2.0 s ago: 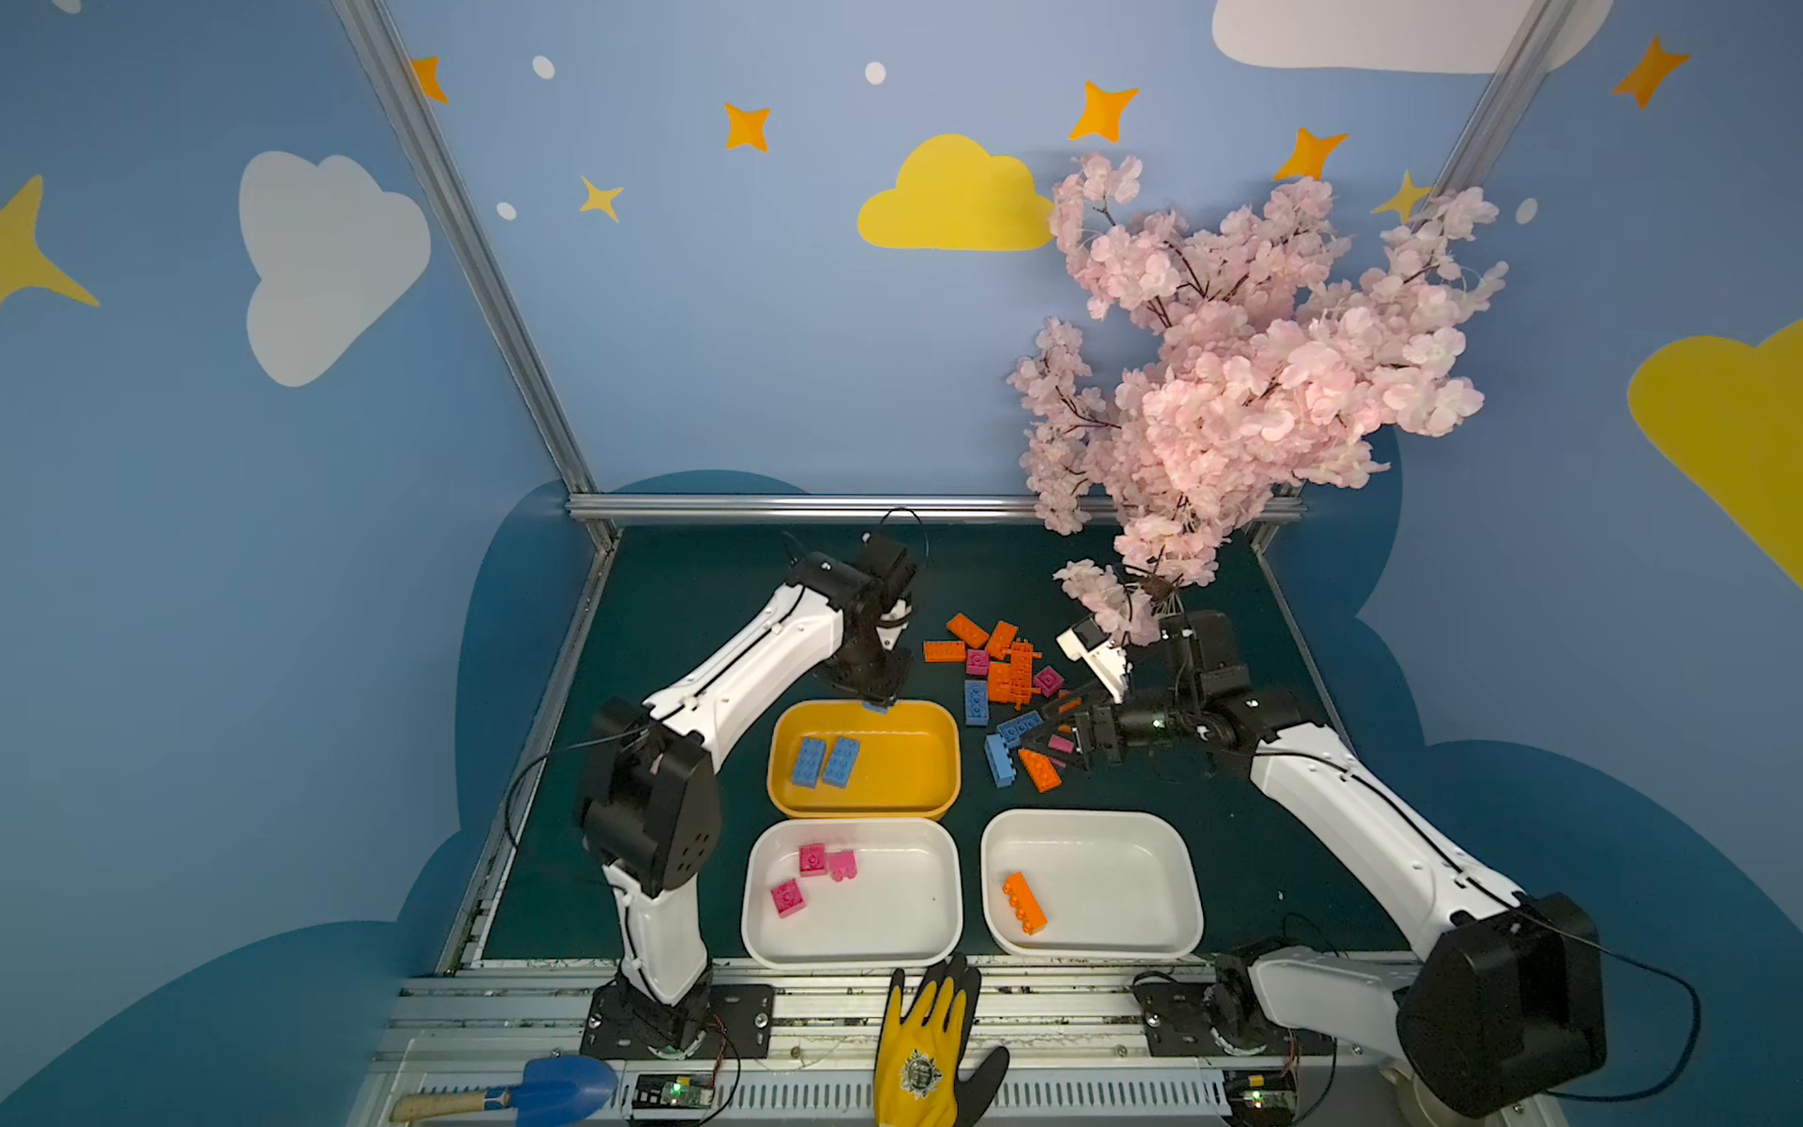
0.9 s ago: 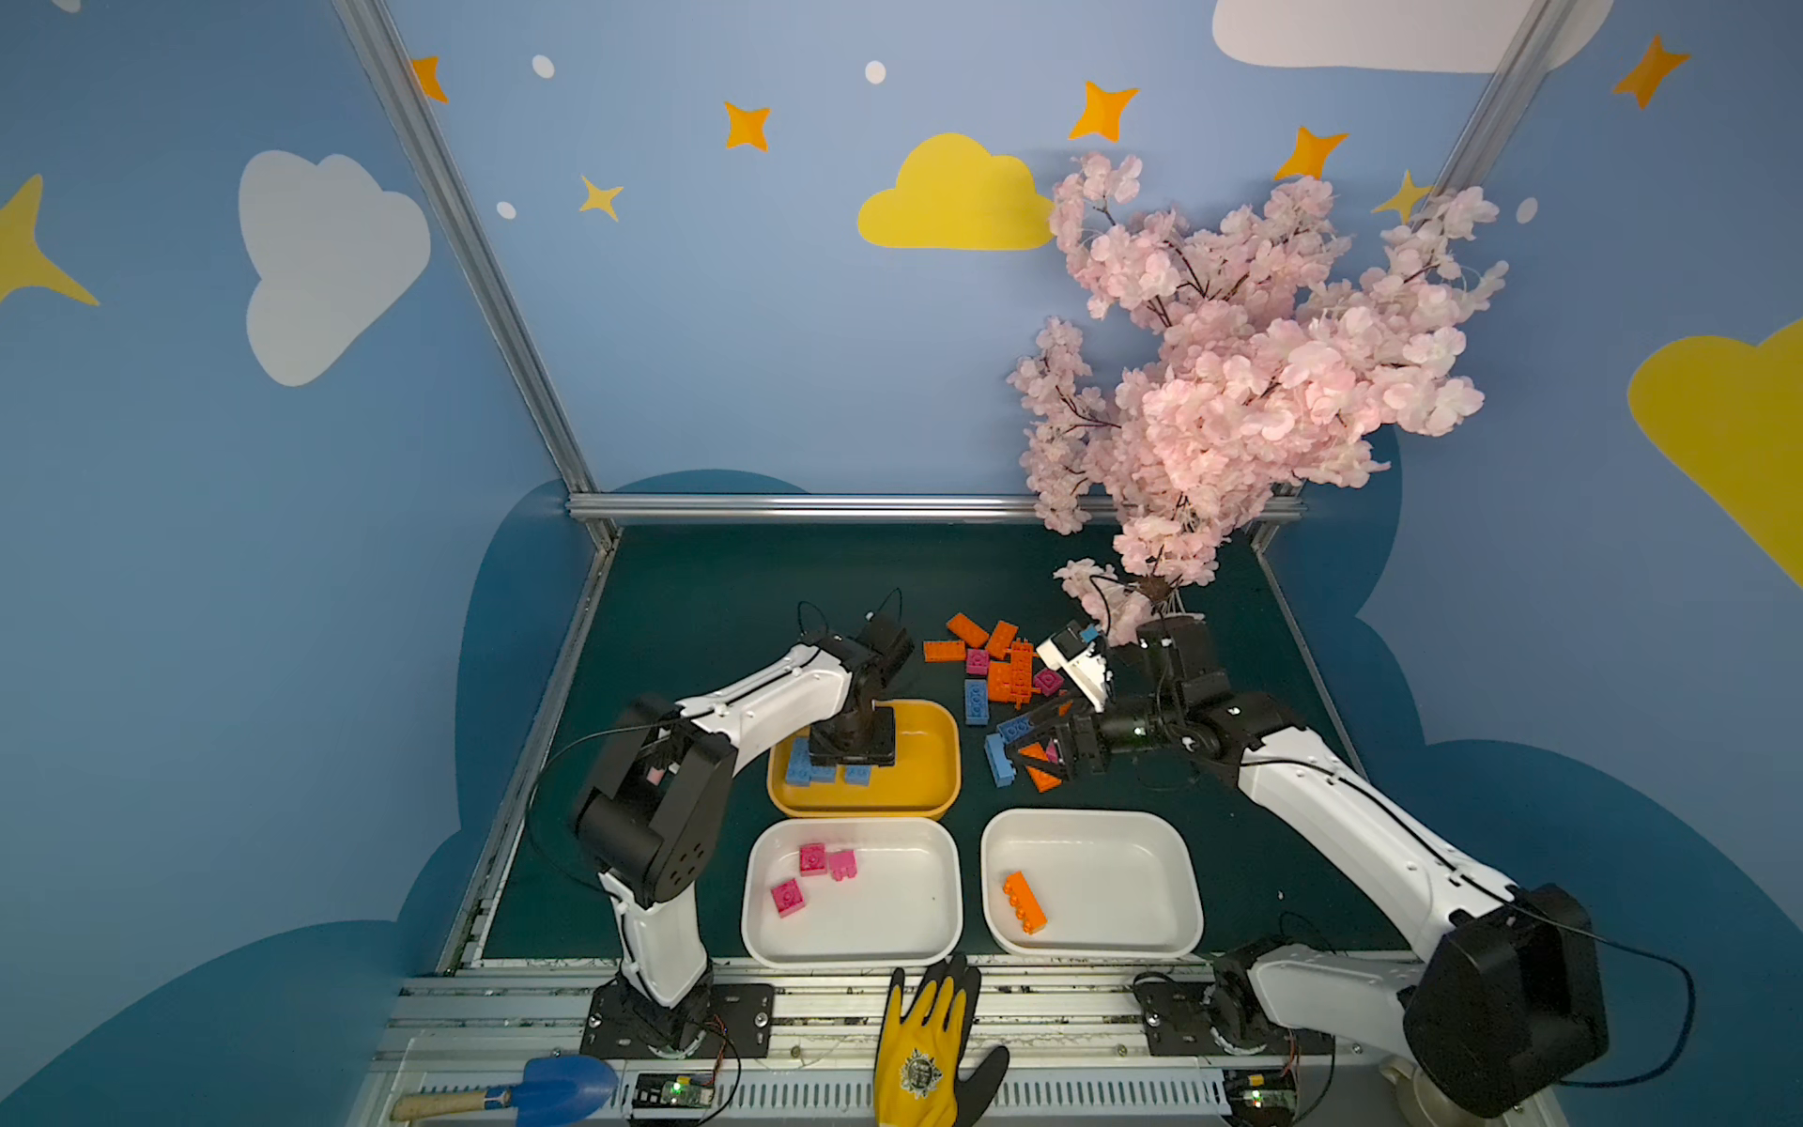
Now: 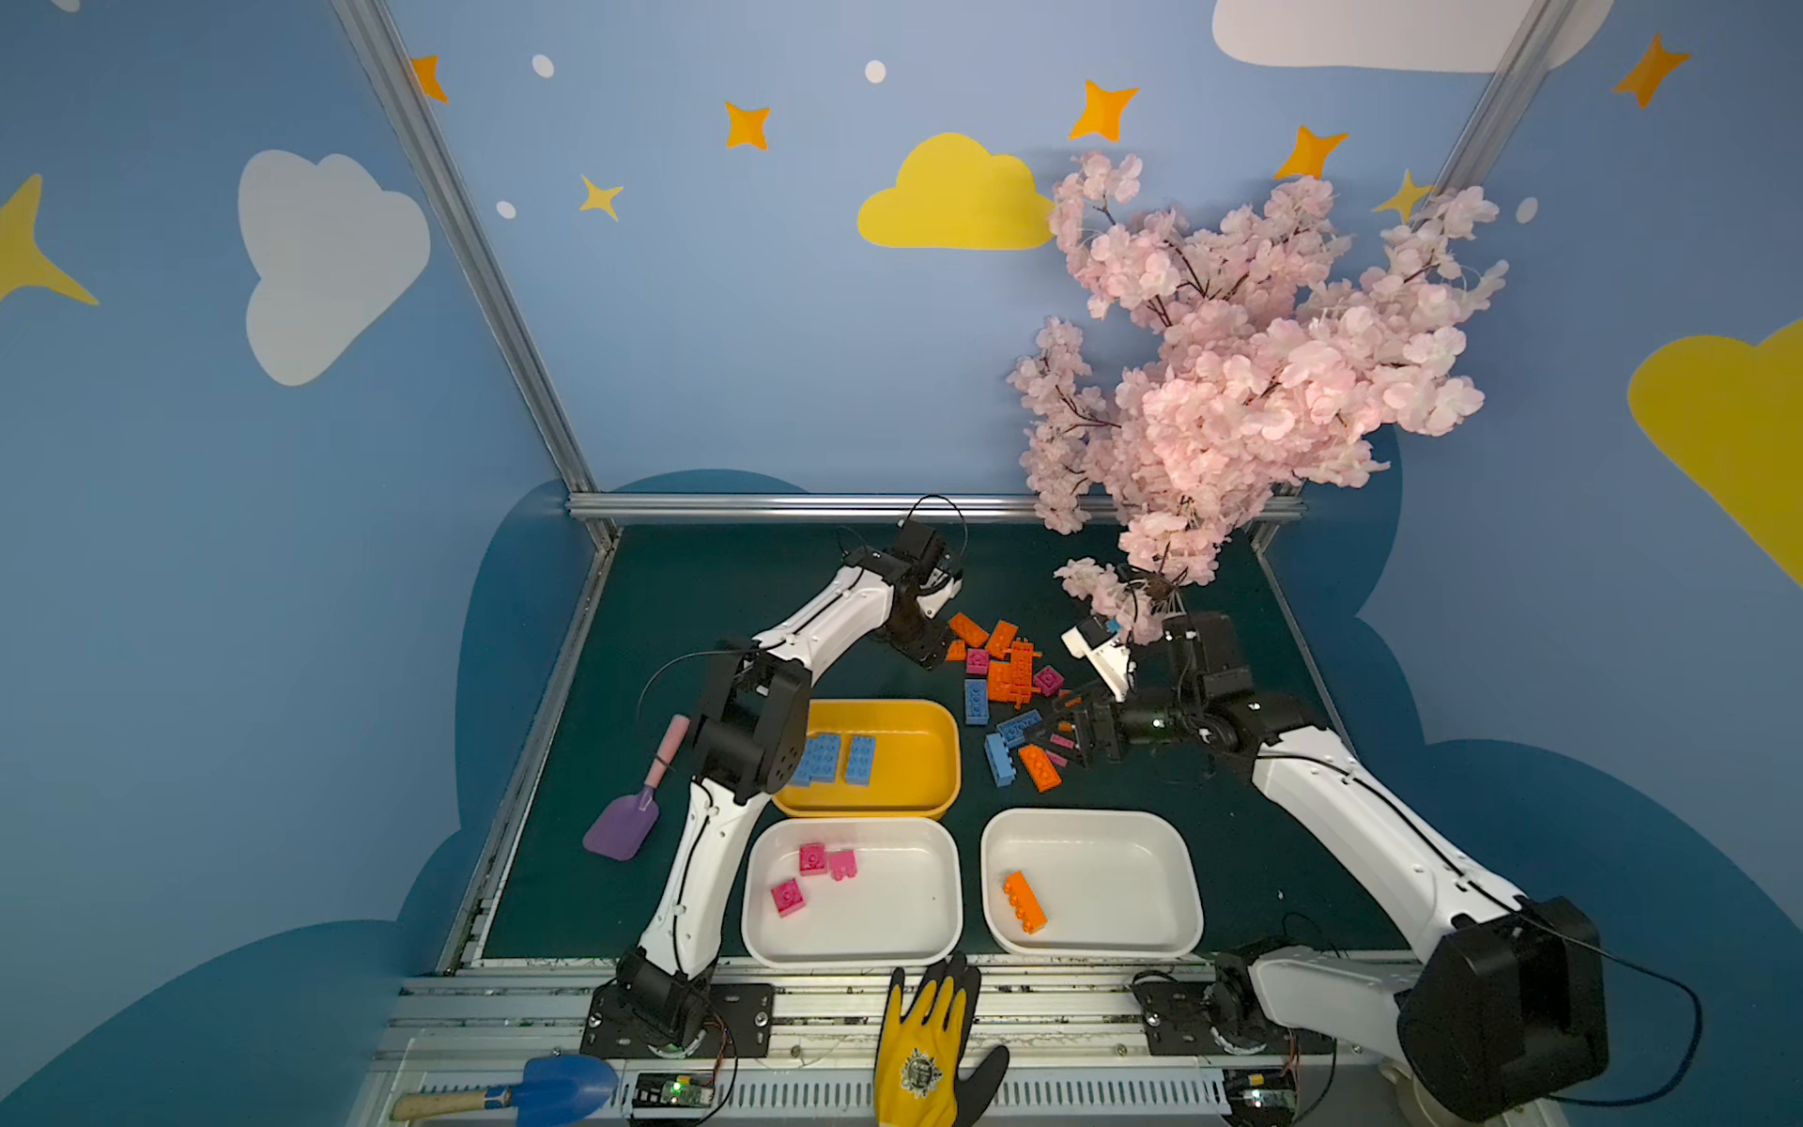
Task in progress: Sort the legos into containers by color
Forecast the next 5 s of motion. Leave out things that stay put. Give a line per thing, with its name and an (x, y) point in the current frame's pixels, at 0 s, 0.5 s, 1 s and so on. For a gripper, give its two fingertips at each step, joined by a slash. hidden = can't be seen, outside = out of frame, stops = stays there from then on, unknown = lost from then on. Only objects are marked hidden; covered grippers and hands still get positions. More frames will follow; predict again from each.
orange lego brick: (944, 651) (944, 651) (944, 651) (953, 674) (978, 733) (1031, 837) (1037, 857) stops
left gripper: (921, 662)/(941, 645) (929, 662)/(944, 642) (935, 663)/(945, 642) (947, 687)/(956, 665) (969, 744)/(980, 721) (1017, 851)/(1025, 826) (1025, 865)/(1031, 842) (973, 786)/(981, 766) (923, 730)/(932, 714) (889, 709)/(900, 694) (876, 713)/(887, 696)
right gripper: (1045, 749)/(1048, 713) (1046, 751)/(1049, 714) (1048, 752)/(1051, 716) (1050, 750)/(1053, 714) (1056, 744)/(1059, 710) (1073, 741)/(1076, 707) (1079, 744)/(1082, 710) (1061, 734)/(1064, 702) (1016, 710)/(1011, 684) (972, 661)/(968, 640) (958, 642)/(967, 617)

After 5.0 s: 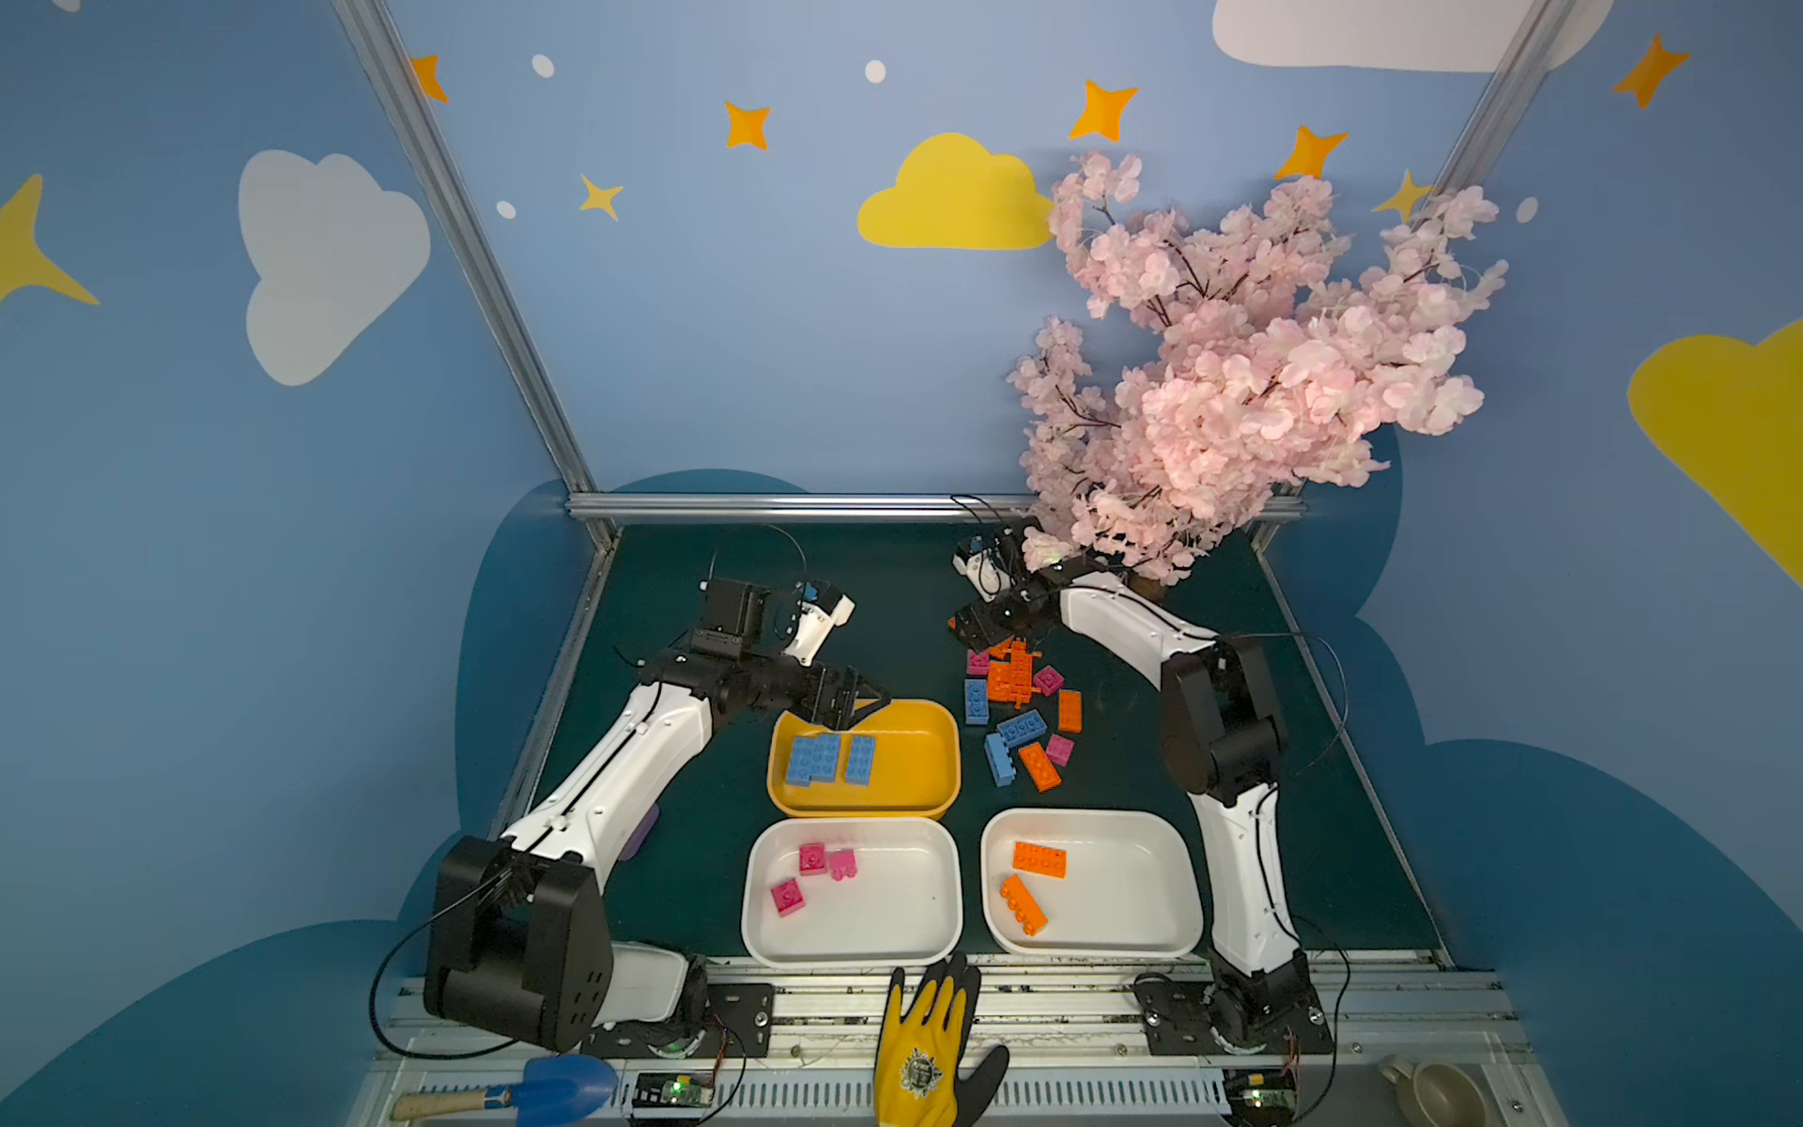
orange lego brick: (966, 628) (968, 630) (969, 619) (969, 600) (1013, 713) (1068, 882) stops
right gripper: (958, 642)/(966, 617) (964, 642)/(974, 621) (969, 632)/(980, 613) (973, 616)/(985, 596) (1019, 730)/(1030, 709) (1073, 899)/(1085, 873) (1059, 910)/(1071, 876) (1009, 752)/(1023, 733) (980, 697)/(1007, 688) (966, 669)/(999, 666) (962, 665)/(993, 662)

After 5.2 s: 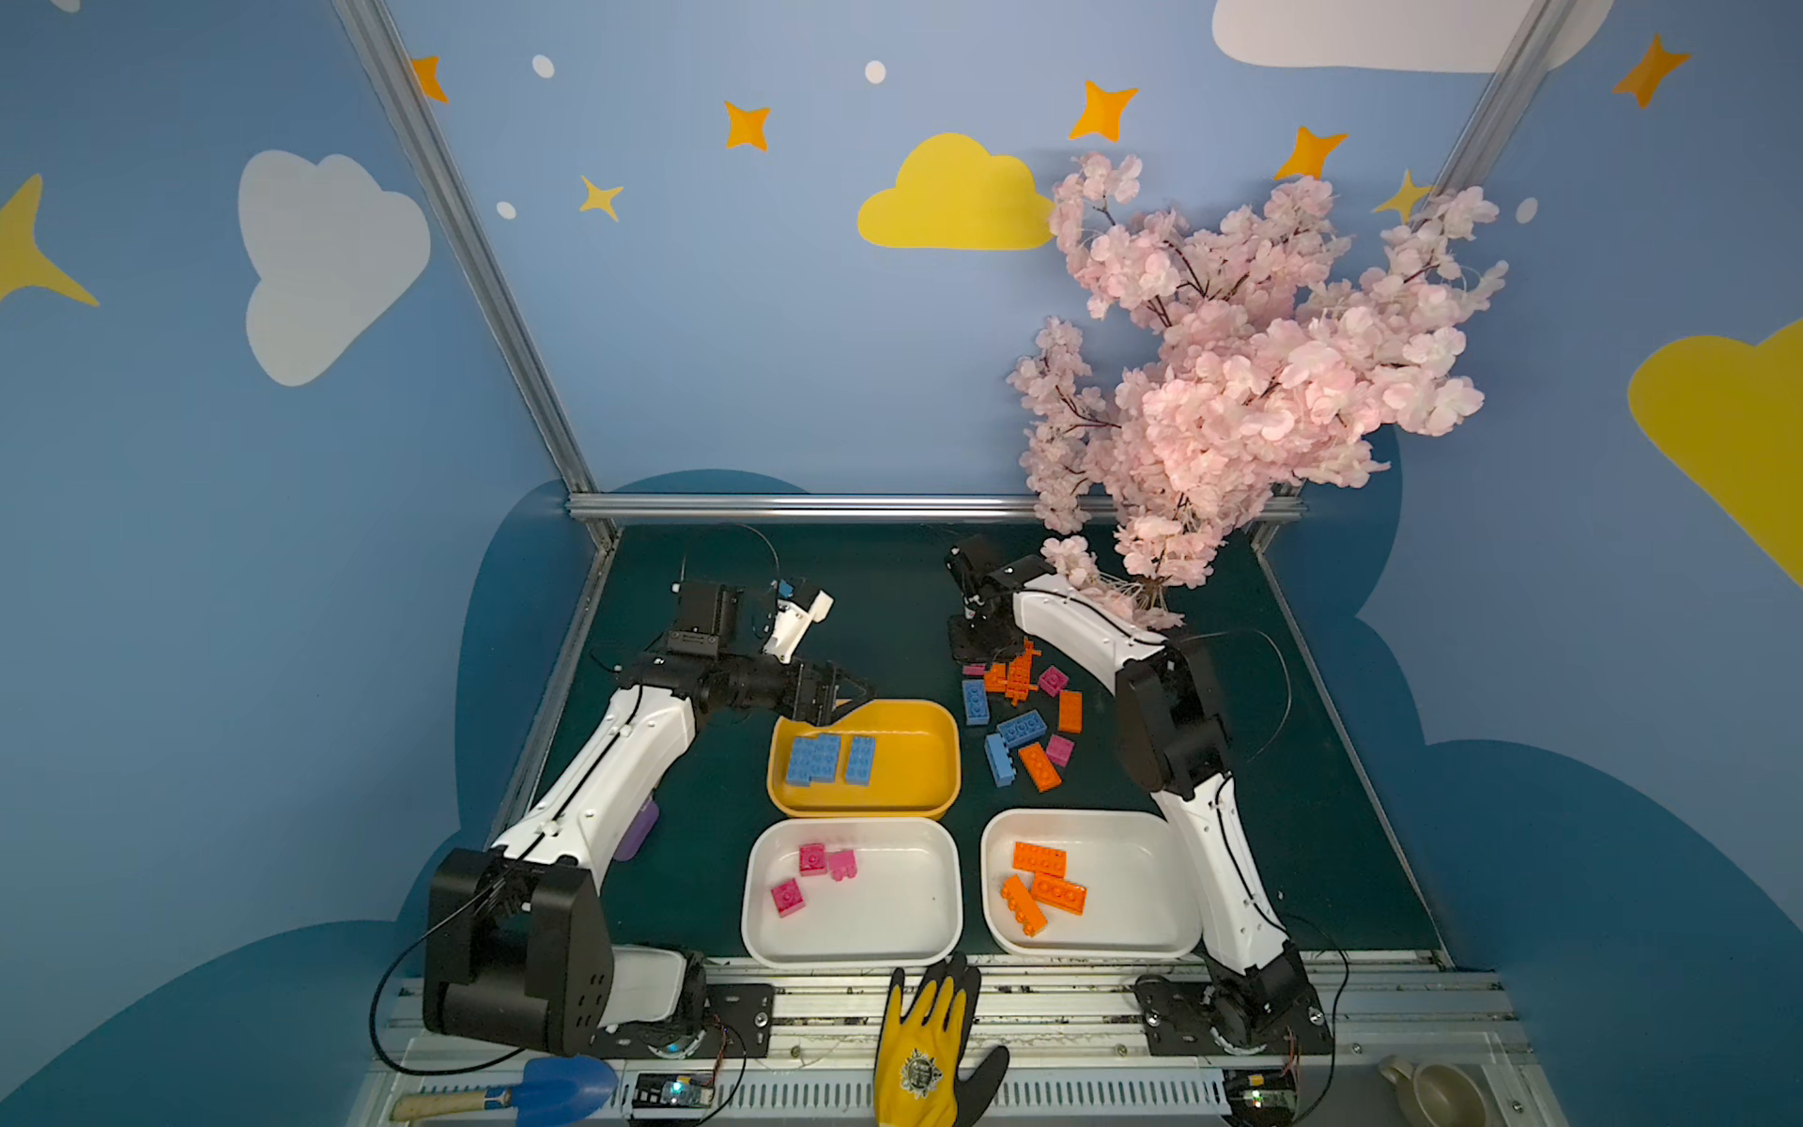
pink lego brick: (972, 665) (972, 665) hidden hidden hidden hidden hidden hidden (967, 666) (948, 722) (880, 845)
right gripper: (958, 662)/(989, 659) (954, 669)/(985, 666) (951, 676)/(982, 671) (948, 679)/(979, 672) (947, 682)/(978, 675) (950, 688)/(985, 682) (954, 686)/(993, 682) (954, 676)/(989, 672) (954, 672)/(981, 665) (937, 732)/(960, 717) (875, 862)/(890, 835)

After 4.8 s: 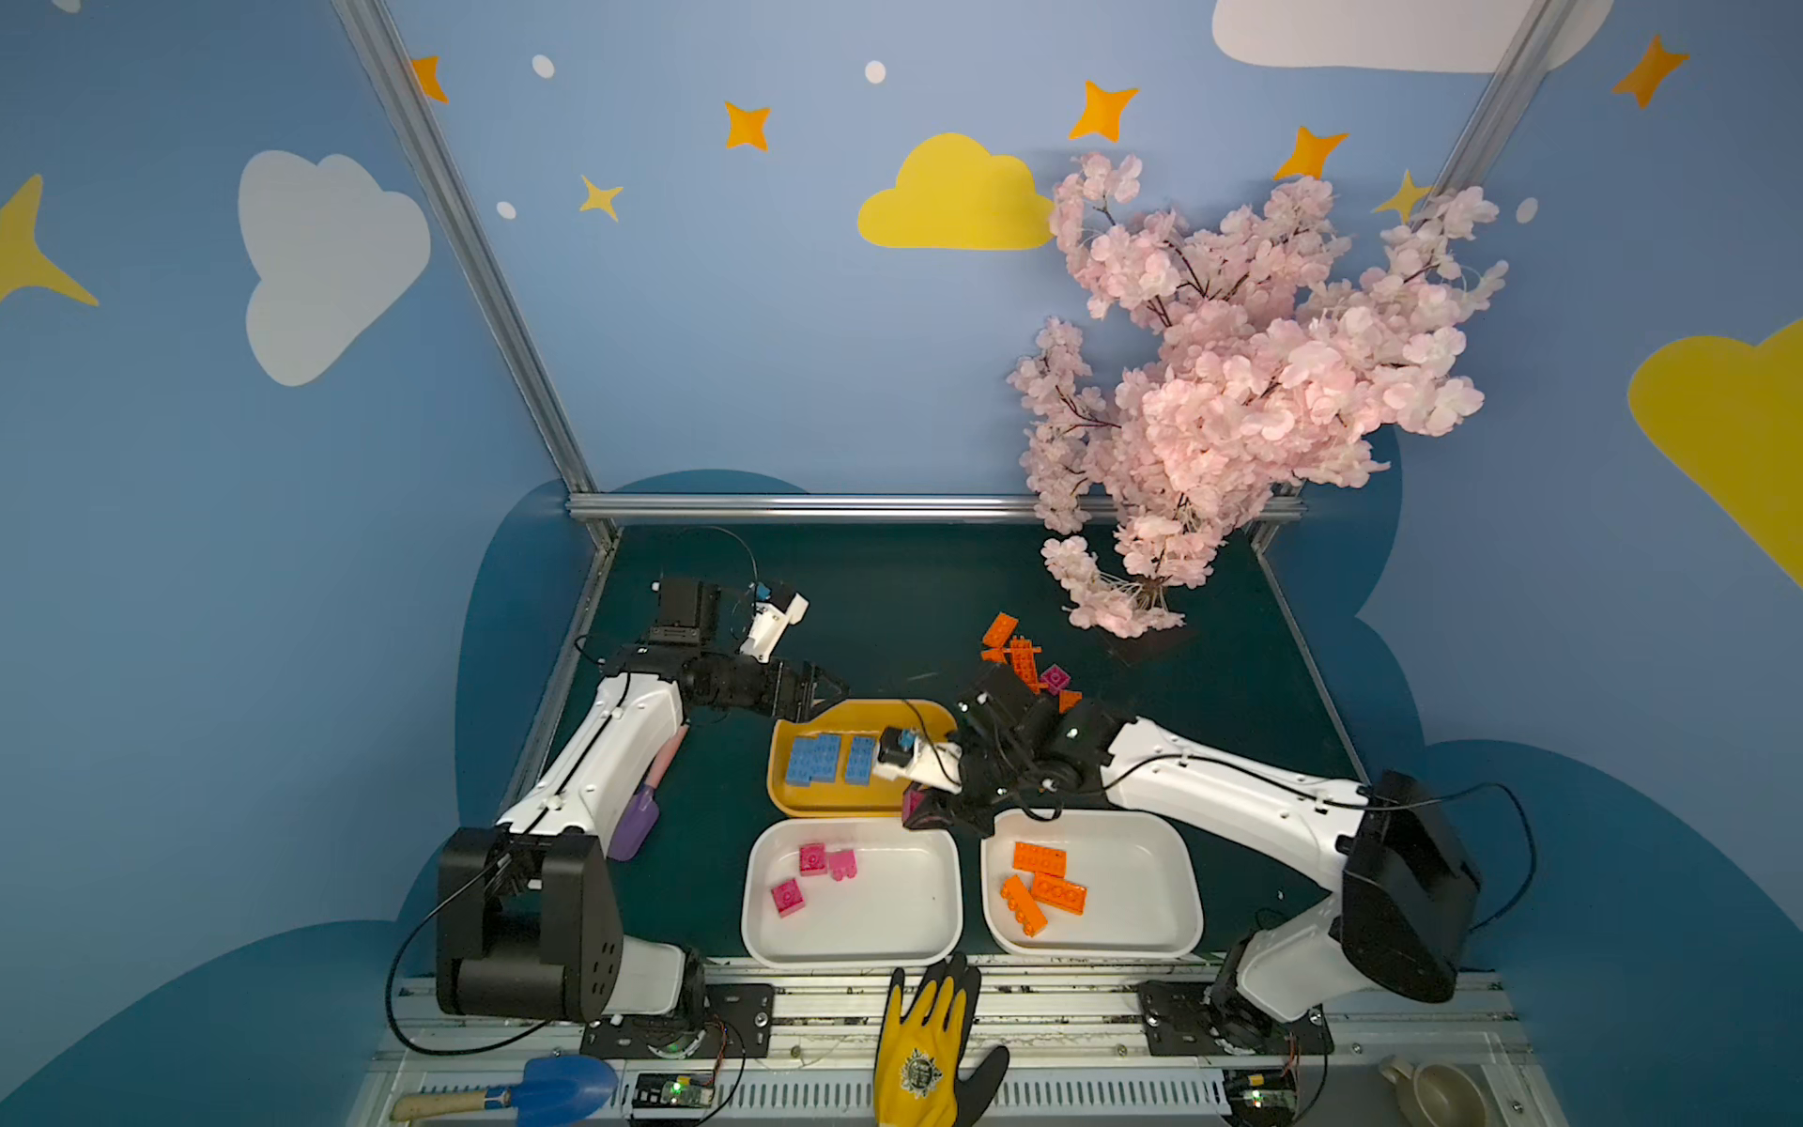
pink lego brick: (916, 803) (843, 898) (834, 938) stops
blue lego brick: hidden (975, 702) hidden (975, 702) (975, 702) (971, 704) (922, 700) (901, 719) (893, 753) (876, 755) (892, 760)
right gripper: (907, 820)/(924, 795) (852, 888)/(869, 861) (910, 800)/(936, 783) (981, 711)/(1012, 706) (964, 700)/(999, 702) (958, 710)/(988, 707) (916, 710)/(942, 710) (889, 721)/(919, 721) (879, 753)/(910, 753) (859, 749)/(904, 752) (902, 720)/(947, 723)

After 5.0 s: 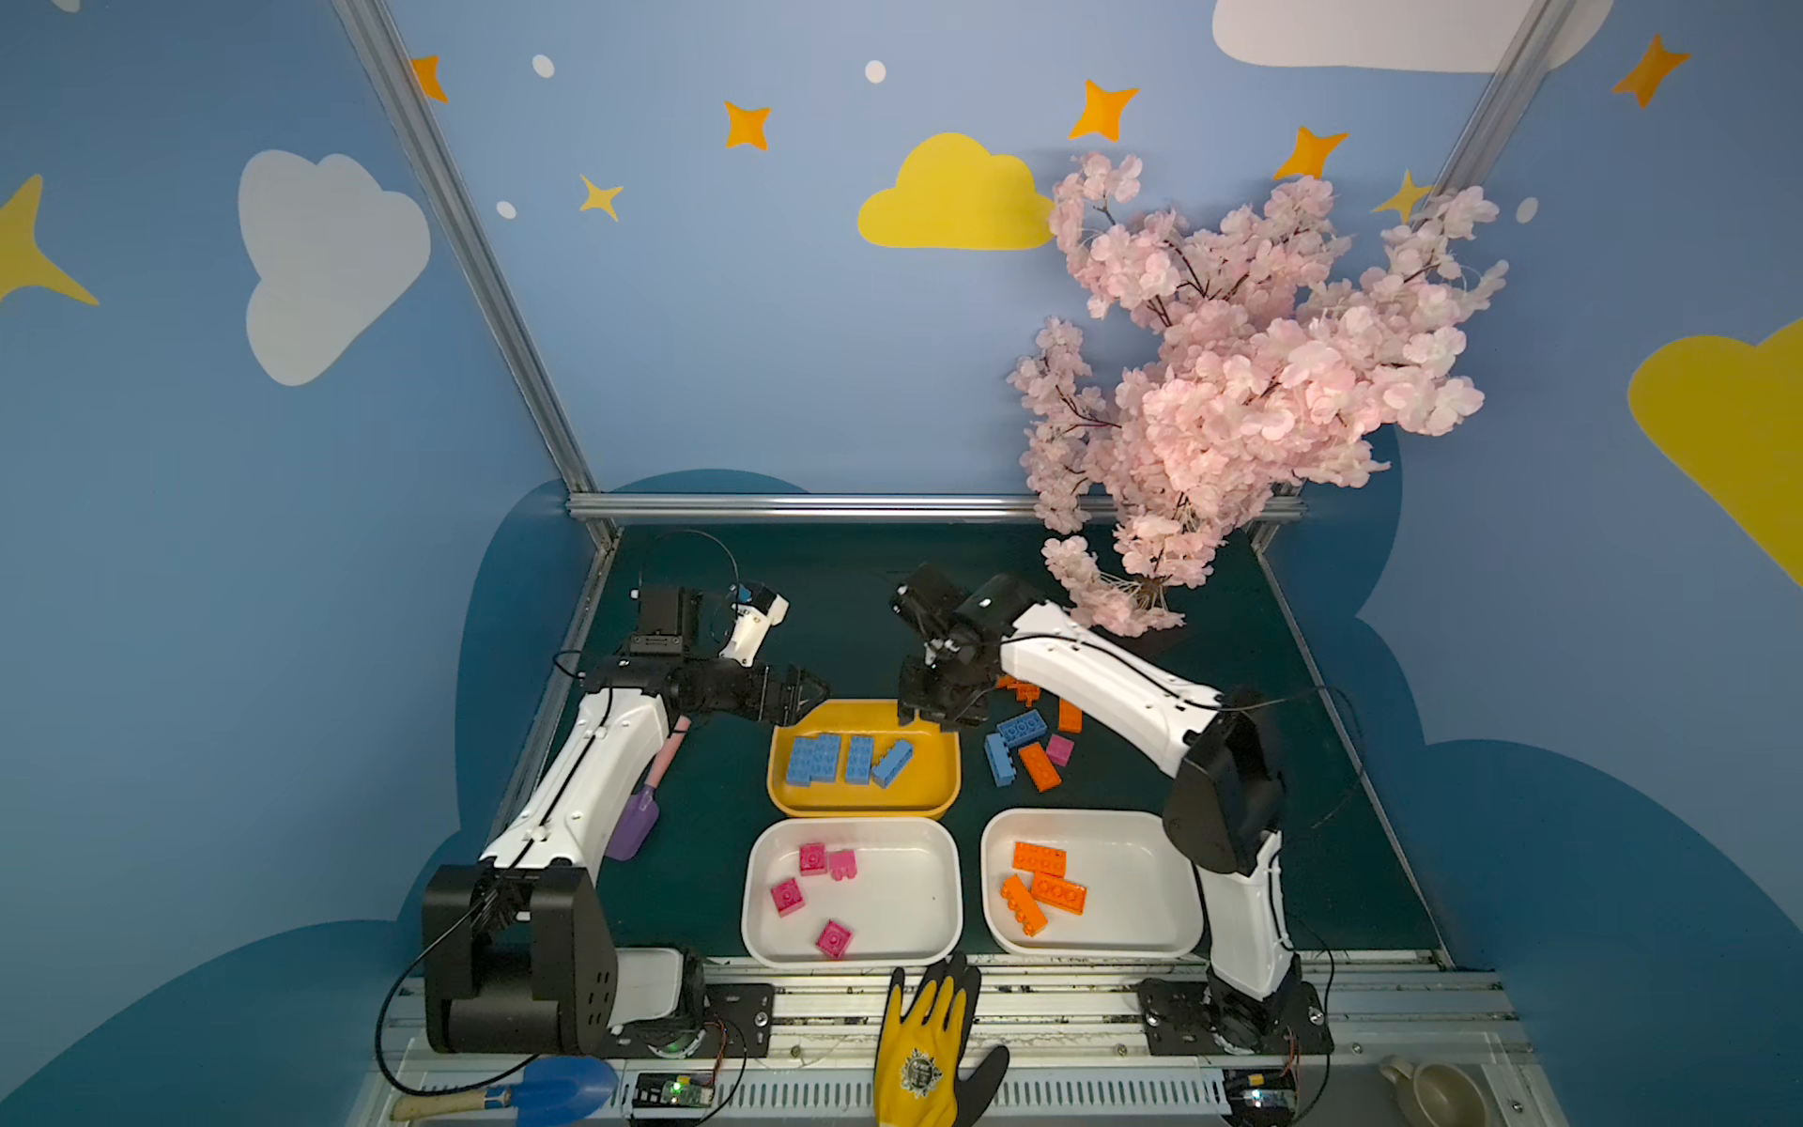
orange lego brick: (997, 668) (997, 668) (997, 668) (997, 668) (996, 669) (986, 690) (966, 762) (1056, 855) (1110, 868) stops
right gripper: (904, 718)/(949, 721) (978, 658)/(1019, 663) (978, 665)/(1014, 664) (981, 661)/(1015, 658) (982, 669)/(1014, 663) (972, 689)/(1000, 684) (950, 760)/(980, 754) (1042, 847)/(1073, 839) (1065, 842)/(1116, 837) (1006, 714)/(1051, 714) (979, 632)/(1019, 637)

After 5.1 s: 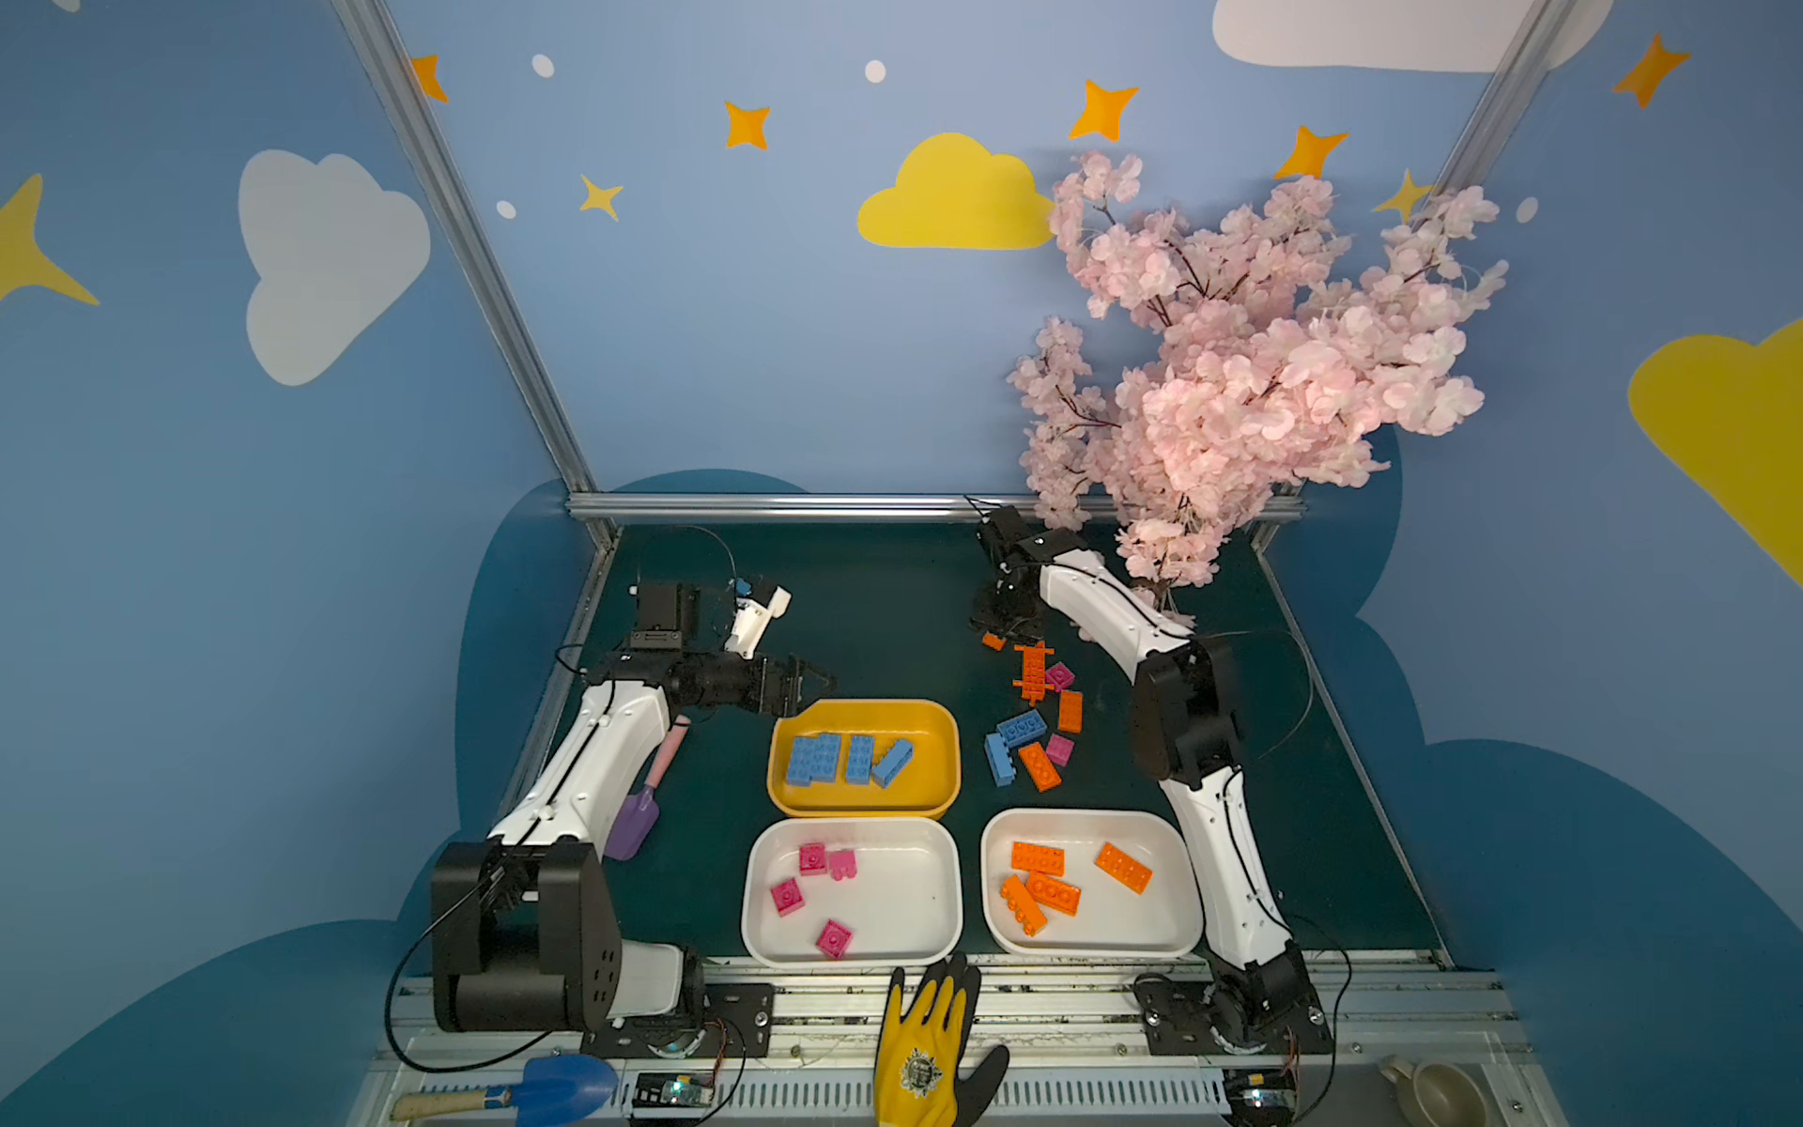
orange lego brick: (1000, 631) (1001, 631) (1003, 631) hidden (1113, 875) (1096, 888) stops
left gripper: (825, 693)/(837, 676) (825, 695)/(837, 678) (825, 695)/(837, 678) (831, 706)/(842, 690) (854, 715)/(865, 702) stops
right gripper: (980, 628)/(1020, 634) (982, 631)/(1019, 634) (996, 633)/(1024, 639) (1039, 693)/(1068, 698) (1094, 854)/(1129, 857) (1063, 790)/(1104, 796) (1034, 718)/(1074, 724) (1020, 681)/(1062, 687) (1014, 673)/(1056, 679) (1017, 665)/(1051, 670) (1023, 659)/(1051, 662)

